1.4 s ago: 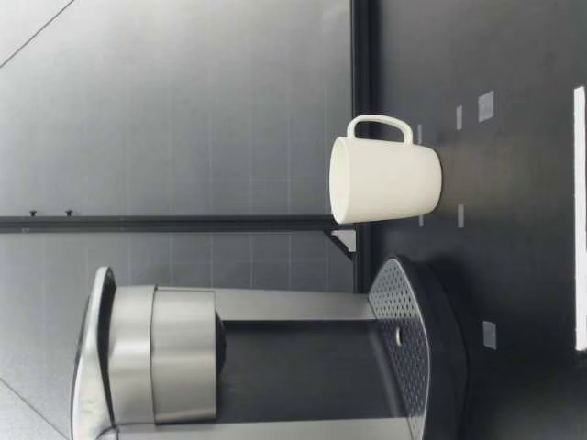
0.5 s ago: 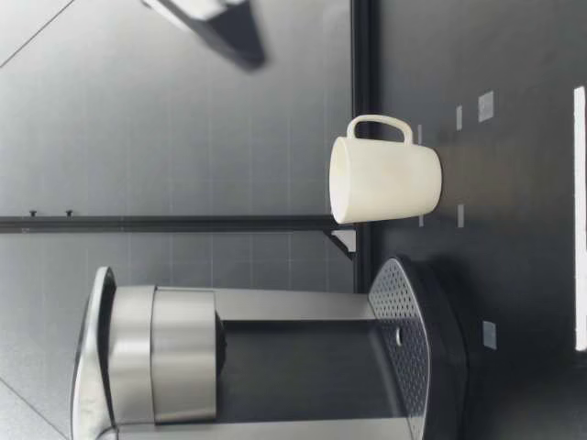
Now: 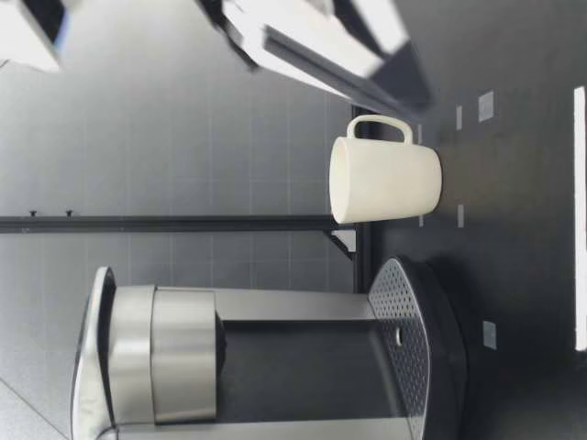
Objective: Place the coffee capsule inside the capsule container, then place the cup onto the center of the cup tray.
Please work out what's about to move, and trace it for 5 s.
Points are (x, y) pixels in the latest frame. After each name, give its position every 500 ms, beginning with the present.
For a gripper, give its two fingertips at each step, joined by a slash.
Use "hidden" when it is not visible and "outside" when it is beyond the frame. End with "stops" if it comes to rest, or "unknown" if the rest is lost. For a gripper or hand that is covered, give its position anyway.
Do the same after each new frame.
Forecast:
white coffee capsule: hidden hidden hidden hidden hidden hidden hidden (402, 207) (316, 146) (307, 116) (297, 87)
robot's left gripper: outside outside outside outside outside outside outside (127, 381)/(127, 382) (135, 336)/(137, 336) (123, 305)/(126, 305) (115, 315)/(119, 316)
robot's right gripper: (397, 97)/(389, 104) outside/(482, 141) outside/(520, 202) outside/(529, 253) outside/(537, 277) outside/(555, 284) outside/(523, 273) (311, 173)/(305, 184) (271, 100)/(271, 110) (258, 55)/(257, 71) (265, 54)/(263, 69)

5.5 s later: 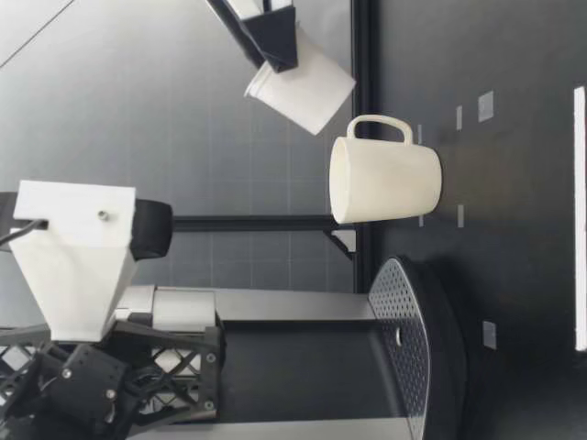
white coffee capsule: (301, 79) (305, 77) (303, 78) (293, 82) (285, 86) (250, 93) (178, 118) (77, 206) (39, 269) (78, 293) (89, 306)
silver coffee machine lid: (113, 356) (108, 356) (87, 356) (76, 357) (61, 362) (49, 365) (42, 367) stops
robot's left gripper: (114, 322)/(118, 322) (89, 327)/(92, 327) (37, 342)/(41, 342) (4, 373)/(8, 372) outside outside outside outside outside stops
robot's right gripper: (269, 53)/(267, 68) (275, 51)/(271, 66) (272, 52)/(269, 67) (264, 55)/(263, 70) (257, 62)/(258, 76) (214, 64)/(224, 78) (121, 90)/(142, 101) outside (23, 263)/(25, 239) (69, 286)/(66, 259) (76, 295)/(72, 268)

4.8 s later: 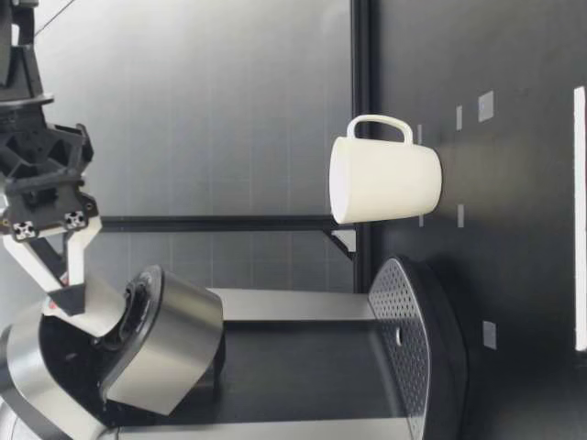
white coffee capsule: (87, 304) (93, 308) (100, 311) (116, 314) (117, 314) (117, 314) (122, 324) (129, 339) hidden hidden hidden
silver coffee machine lid: (42, 367) (42, 367) (42, 367) (42, 367) (42, 367) (42, 367) (51, 364) (72, 360) (93, 358) (113, 356) (113, 356)
robot's left gripper: outside outside outside outside outside outside outside outside (19, 349)/(18, 348) (52, 329)/(51, 328) outside
robot's right gripper: (74, 295)/(70, 268) (86, 296)/(81, 268) (93, 307)/(87, 275) (97, 315)/(85, 276) (63, 291)/(57, 252) outside outside outside outside outside outside

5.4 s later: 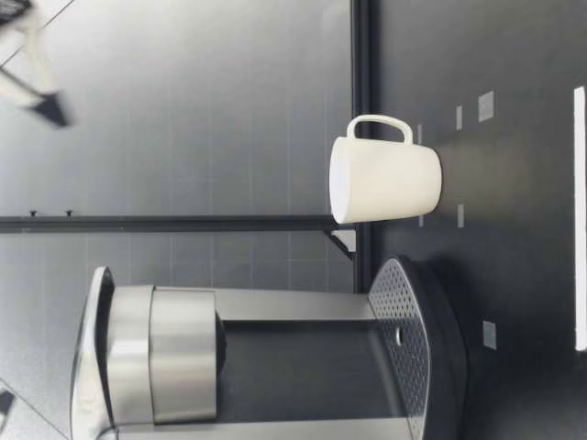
cream mug: (385, 176) (385, 176) (385, 176) (385, 176) (385, 176) (385, 176) (385, 176) (386, 177) (363, 195) (329, 245) (335, 289)
robot's left gripper: (10, 393)/(11, 391) (3, 435)/(3, 433) outside outside outside outside outside/(2, 438) outside/(2, 438) (3, 438)/(3, 438) outside outside
robot's right gripper: (67, 118)/(63, 111) (190, 98)/(188, 106) (295, 103)/(283, 111) (317, 113)/(304, 118) (341, 116)/(327, 121) (362, 117)/(345, 121) (371, 118)/(355, 121) (376, 124)/(368, 127) (361, 130)/(358, 131) (315, 198)/(313, 198) (331, 235)/(329, 234)

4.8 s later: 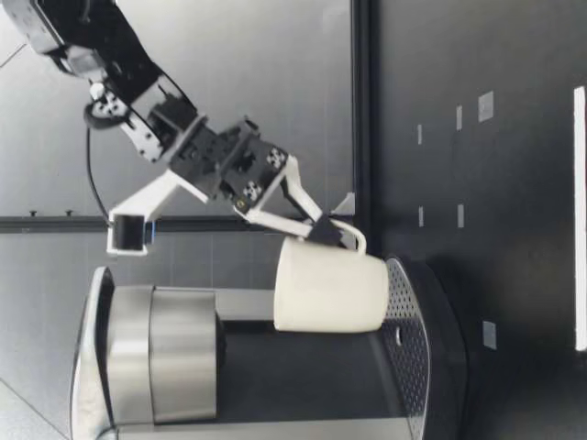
cream mug: (331, 282) (341, 299) (343, 311) (348, 315) (353, 315) stops
robot's left gripper: outside outside outside outside outside (11, 422)/(11, 421) (28, 389)/(28, 387) (33, 362)/(34, 361) (61, 353)/(61, 351) (77, 353)/(78, 351) (71, 347)/(71, 345)
robot's right gripper: (324, 229)/(322, 228) (335, 243)/(333, 243) (335, 259)/(333, 258) (338, 261)/(334, 259) (340, 259)/(329, 255) (320, 198)/(309, 196) (277, 132)/(275, 131) (273, 123)/(271, 121) (275, 124)/(272, 122) stops

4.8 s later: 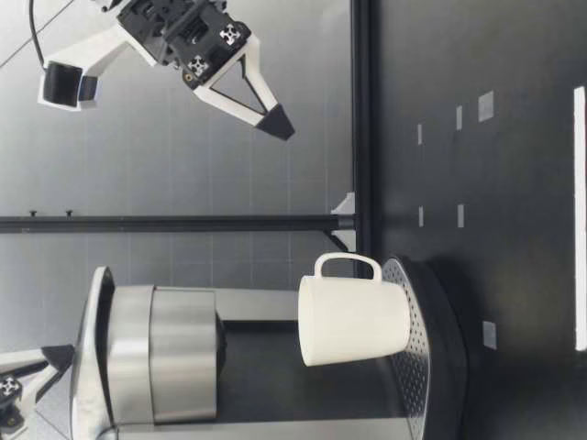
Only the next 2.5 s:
robot's left gripper: (81, 353)/(82, 351) (47, 342)/(47, 341) (60, 326)/(60, 324) (80, 326)/(81, 325) (89, 327)/(90, 326) outside

